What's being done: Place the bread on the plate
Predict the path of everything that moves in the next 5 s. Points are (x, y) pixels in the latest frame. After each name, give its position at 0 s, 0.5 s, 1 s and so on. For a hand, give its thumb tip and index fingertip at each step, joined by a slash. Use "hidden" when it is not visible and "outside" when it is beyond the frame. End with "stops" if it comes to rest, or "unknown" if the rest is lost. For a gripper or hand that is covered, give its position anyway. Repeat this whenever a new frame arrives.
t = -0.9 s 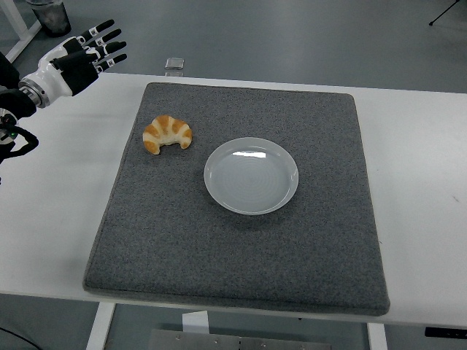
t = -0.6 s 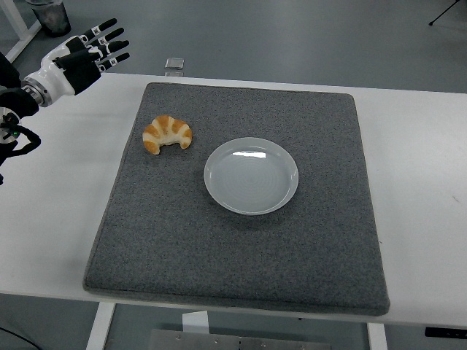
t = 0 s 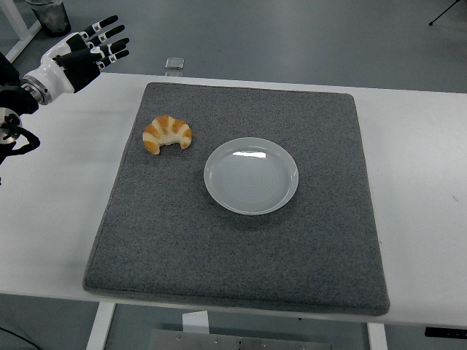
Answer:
croissant bread: (167, 134) (167, 134) (167, 134) (167, 134) (167, 134) (167, 134) (167, 134) (168, 134) (167, 135) (168, 127) (170, 84)
black and white robot hand: (128, 40)/(117, 17) (122, 42)/(116, 2) (130, 69)/(136, 15) (138, 103)/(156, 52) (156, 134)/(182, 87) (169, 145)/(197, 102) (171, 154)/(199, 111) (175, 148)/(196, 122) (177, 147)/(194, 126) (179, 135)/(193, 121) (182, 94)/(197, 80)

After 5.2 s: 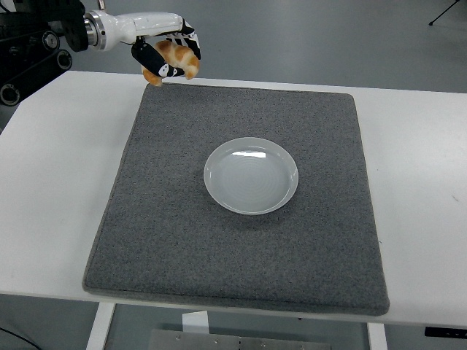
croissant bread: (171, 62) (215, 58) (243, 89) (237, 133) (244, 163) (244, 168) stops
black and white robot hand: (184, 72)/(200, 58) (227, 72)/(248, 58) (255, 104)/(277, 93) (247, 145)/(267, 137) (252, 174)/(271, 168) (252, 180)/(271, 173) (253, 179)/(275, 167) (255, 164)/(293, 123) (231, 103)/(256, 43) (182, 60)/(186, 5) (145, 34)/(141, 0)

